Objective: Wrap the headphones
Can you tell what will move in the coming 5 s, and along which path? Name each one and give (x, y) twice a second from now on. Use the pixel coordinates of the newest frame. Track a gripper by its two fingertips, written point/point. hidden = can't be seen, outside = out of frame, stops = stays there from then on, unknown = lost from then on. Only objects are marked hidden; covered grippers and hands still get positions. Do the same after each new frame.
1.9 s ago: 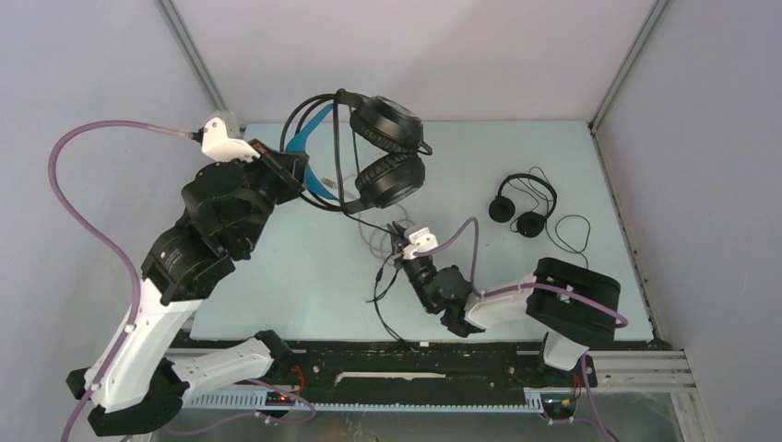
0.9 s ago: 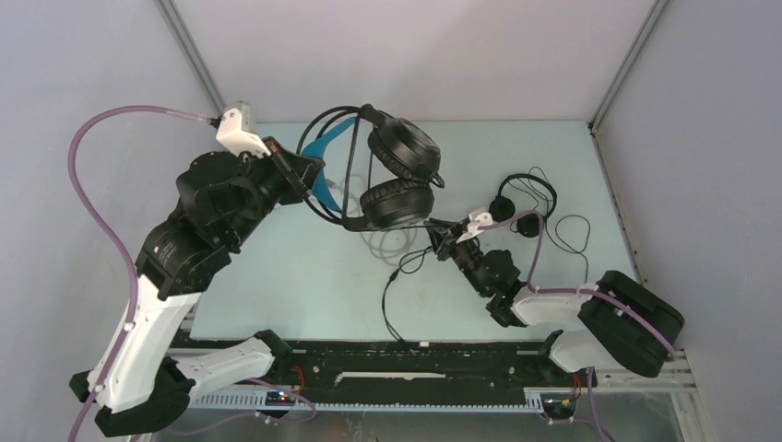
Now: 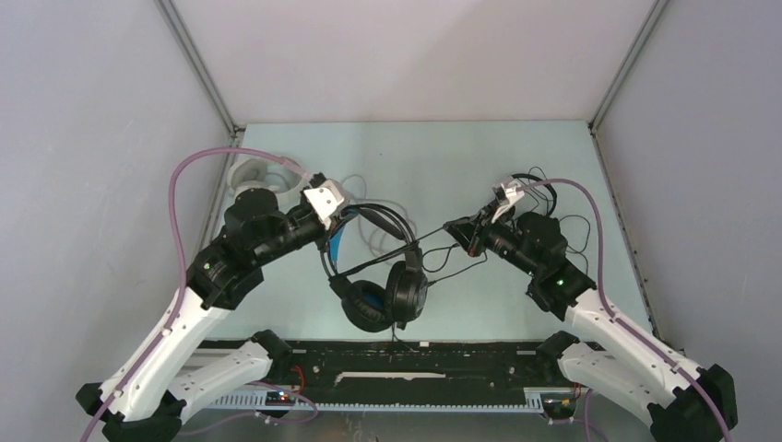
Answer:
black and blue headphones: (376, 269) (369, 267) (368, 255) (367, 254) (366, 249) (364, 239) (364, 220) (363, 198) (355, 175) (346, 161) (339, 150)
robot's left gripper: (357, 211)/(357, 211) (359, 215)/(359, 215) (345, 196)/(345, 196) (343, 197)/(343, 197) (342, 201)/(342, 201) (336, 198)/(336, 198) (323, 189)/(323, 189) (310, 176)/(310, 176) (300, 172)/(300, 172) (296, 168)/(296, 168) (293, 164)/(293, 164)
robot's right gripper: (445, 223)/(446, 223) (439, 233)/(439, 233) (436, 240)/(436, 240) (427, 241)/(427, 241) (419, 242)/(420, 241) (389, 252)/(389, 251) (369, 254)/(370, 250) (361, 266)/(363, 258) (356, 276)/(357, 271) (348, 281)/(350, 277) (346, 297)/(346, 297)

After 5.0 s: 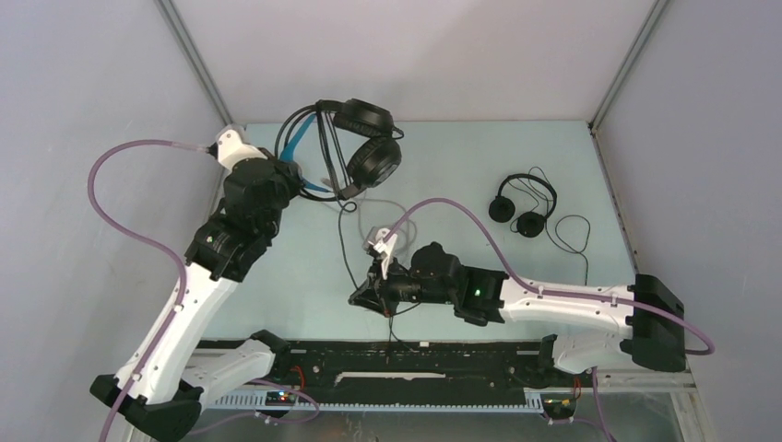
black and blue headphones: (338, 149) (335, 143) (352, 159) (379, 201) (381, 233) (379, 272) (379, 271) (378, 269) (373, 261) (369, 254) (370, 249)
robot's left gripper: (293, 164)/(293, 164) (292, 160)/(292, 160) (310, 162)/(310, 162) (346, 180)/(346, 180) (361, 193)/(361, 193) (369, 217)/(369, 217) (370, 214)/(370, 214) (371, 211)/(371, 211) (364, 203)/(364, 203) (351, 195)/(351, 195) (347, 193)/(347, 193)
robot's right gripper: (349, 299)/(349, 299) (371, 299)/(371, 299) (391, 268)/(391, 268) (421, 229)/(421, 229) (427, 233)/(427, 233) (425, 260)/(425, 260) (427, 269)/(427, 269) (423, 278)/(423, 278) (414, 274)/(414, 274) (405, 265)/(405, 264) (404, 257)/(404, 257)

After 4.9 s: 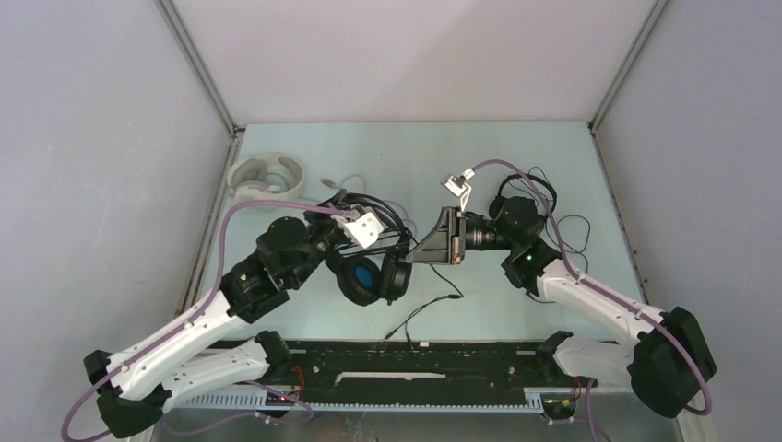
black and blue headphones: (370, 250) (371, 241) (370, 223) (370, 210) (371, 199) (374, 200) (378, 199) (382, 197) (385, 193) (385, 179) (382, 169)
robot's left gripper: (347, 193)/(347, 193) (334, 188)/(334, 188) (321, 189)/(321, 189) (317, 185)/(317, 185) (321, 187)/(321, 187) (329, 188)/(329, 188) (330, 192)/(330, 192) (334, 192)/(334, 192) (340, 187)/(340, 187) (341, 182)/(341, 182) (333, 172)/(333, 172)
robot's right gripper: (405, 258)/(405, 258) (390, 241)/(390, 240) (373, 225)/(373, 224) (361, 231)/(361, 229) (363, 226)/(364, 225) (353, 218)/(353, 218) (357, 225)/(358, 223) (360, 219)/(362, 216) (366, 218)/(373, 210) (369, 216)/(379, 204) (385, 205)/(389, 202)

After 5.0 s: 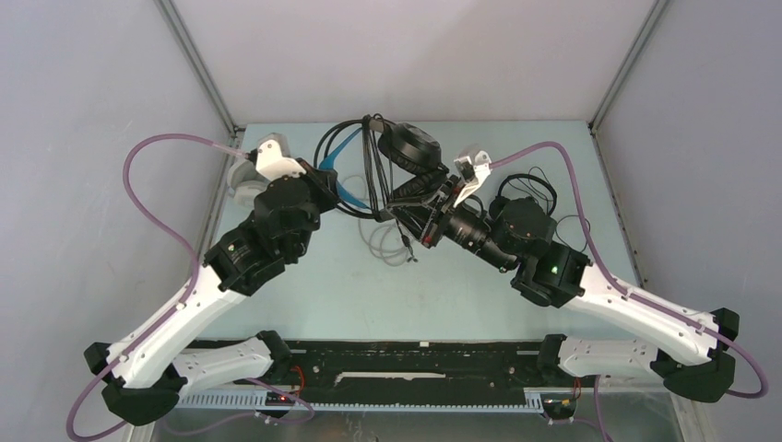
robot's right gripper: (386, 204)/(388, 203) (372, 204)/(372, 204) (357, 200)/(357, 200) (360, 217)/(360, 217) (374, 213)/(374, 212) (369, 222)/(373, 218) (381, 252)/(390, 242) (377, 279)/(391, 257) (359, 279)/(371, 249) (353, 274)/(355, 269) (360, 274)/(360, 274)

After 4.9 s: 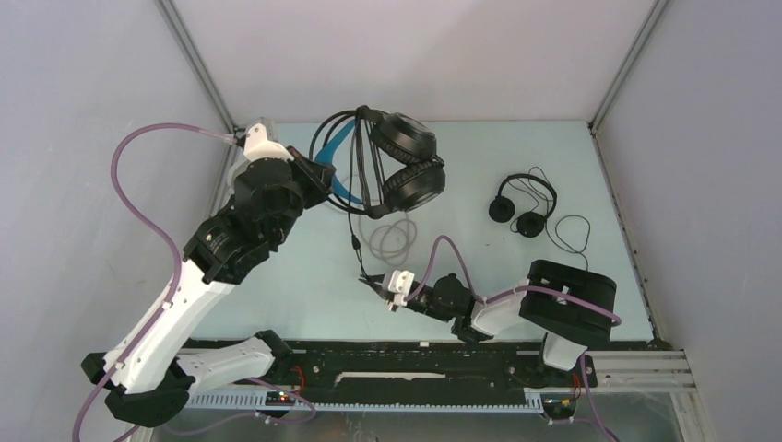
black and blue headphones: (376, 161) (369, 164) (364, 166) (363, 172) (372, 194) (377, 248) (384, 273) (385, 280) (382, 285) (379, 292) (378, 295)
robot's left gripper: (332, 167)/(332, 167) (328, 170)/(328, 170) (314, 165)/(314, 165) (312, 170)/(312, 170) (326, 177)/(326, 177) (347, 200)/(347, 200) (372, 220)/(372, 220) (391, 218)/(391, 218) (388, 223)/(388, 223) (378, 245)/(378, 248) (376, 248)/(374, 265)
robot's right gripper: (359, 275)/(359, 275) (376, 266)/(376, 266) (385, 263)/(385, 263) (395, 255)/(395, 255) (397, 253)/(397, 253) (414, 247)/(414, 247) (429, 271)/(429, 271) (442, 271)/(442, 271) (435, 272)/(435, 272) (421, 290)/(421, 290) (420, 288)/(425, 288)

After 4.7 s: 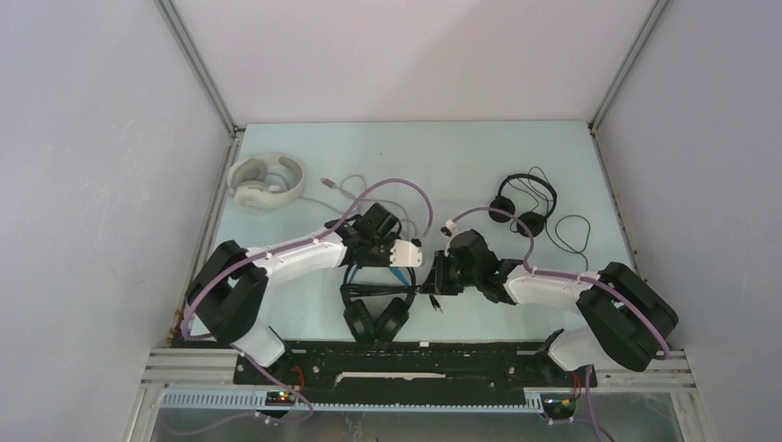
black and blue headphones: (378, 297) (378, 293) (378, 293) (378, 293) (378, 293) (360, 285) (313, 278) (301, 277) stops
robot's left gripper: (375, 251)/(374, 259) (378, 237)/(376, 270) (354, 199)/(375, 232) (288, 199)/(329, 214) (272, 200)/(315, 211) (265, 201)/(309, 209) (246, 203)/(291, 206) (242, 204)/(288, 205) (235, 208)/(280, 204) (259, 207)/(302, 210) (273, 206)/(314, 213)
robot's right gripper: (421, 290)/(422, 290) (424, 285)/(431, 285) (411, 300)/(425, 290) (413, 315)/(416, 287) (407, 318)/(402, 289) (382, 313)/(378, 287) (324, 307)/(325, 283) (298, 306)/(302, 278) (328, 275)/(344, 243) (442, 194)/(466, 192) (479, 194)/(497, 194)

